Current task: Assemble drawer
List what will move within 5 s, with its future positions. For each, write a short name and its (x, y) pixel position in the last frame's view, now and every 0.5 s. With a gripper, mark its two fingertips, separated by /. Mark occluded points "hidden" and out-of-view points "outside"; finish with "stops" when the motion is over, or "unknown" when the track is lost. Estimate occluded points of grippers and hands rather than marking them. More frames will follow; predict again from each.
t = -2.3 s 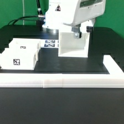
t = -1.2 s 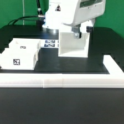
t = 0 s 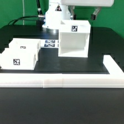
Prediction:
white drawer housing: (74, 39) (74, 39) (74, 39) (74, 39) (74, 39) (73, 39) (73, 43) (74, 48) (76, 50) (78, 52) (82, 52)
gripper: (75, 20)/(91, 20) (77, 18)/(94, 19) (77, 21)/(95, 21) (79, 26)/(97, 26) (84, 27)/(92, 27) (87, 27)/(88, 27) (87, 29)/(89, 29) (89, 35)/(90, 35) (94, 39)/(95, 39) (95, 39)/(97, 39) (99, 41)/(101, 41)

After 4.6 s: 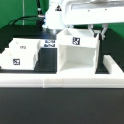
white drawer housing: (78, 52) (83, 51) (88, 51) (95, 50) (99, 54) (100, 55) stops
gripper: (97, 40)/(99, 39) (98, 41)/(99, 41) (100, 40)/(101, 40) (99, 42)/(100, 42) (103, 47)/(104, 47) (104, 48)/(106, 49) (103, 46)/(110, 50) (94, 33)/(107, 36) (87, 31)/(105, 34) (67, 28)/(90, 29) (54, 30)/(78, 29)

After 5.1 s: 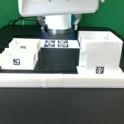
white drawer tray with knob: (18, 59) (18, 59) (18, 59) (18, 59) (19, 59) (19, 59) (20, 59) (21, 59) (33, 58) (37, 60) (47, 63)
gripper: (48, 31)/(71, 30) (37, 38)/(60, 37) (32, 38)/(53, 37) (26, 49)/(47, 49) (25, 59)/(45, 59) (30, 59)/(42, 60) (35, 60)/(36, 60) (35, 60)/(36, 60) (46, 58)/(48, 58) (47, 59)/(49, 59) (51, 60)/(52, 60)

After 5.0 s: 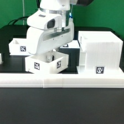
white drawer tray with knob: (47, 63) (53, 64) (58, 64) (59, 65) (61, 66) (61, 66) (63, 67) (65, 68) stops
gripper: (51, 60)/(52, 60) (51, 60)/(51, 60) (49, 61)/(49, 60) (50, 61)/(50, 60) (53, 62)/(53, 62) (54, 63)/(54, 62) (56, 64)/(56, 64) (57, 65)/(57, 64) (57, 64)/(57, 64) (57, 64)/(57, 63) (57, 63)/(57, 63)

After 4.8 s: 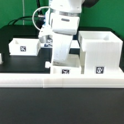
white drawer tray with knob: (65, 67) (65, 67) (65, 67) (64, 67) (59, 67) (55, 67) (61, 67) (64, 68) (66, 68) (68, 68) (69, 68)
gripper: (57, 63)/(57, 63) (57, 64)/(57, 63) (56, 64)/(56, 63) (57, 64)/(57, 64) (54, 64)/(54, 64) (47, 64)/(47, 64) (52, 64)/(52, 64) (57, 65)/(57, 64) (61, 65)/(61, 64) stops

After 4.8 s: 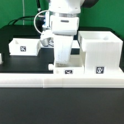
white drawer tray with knob: (68, 68) (71, 68) (74, 68) (74, 67) (73, 67) (72, 67) (72, 67) (73, 67) (76, 67) stops
gripper: (60, 65)/(60, 64) (64, 65)/(64, 64) (64, 65)/(64, 64) (63, 65)/(63, 63) (59, 56)/(59, 48) (43, 58)/(43, 49) (40, 62)/(40, 52) (44, 65)/(43, 54) (52, 67)/(50, 55) (52, 66)/(52, 54) (55, 67)/(54, 55)

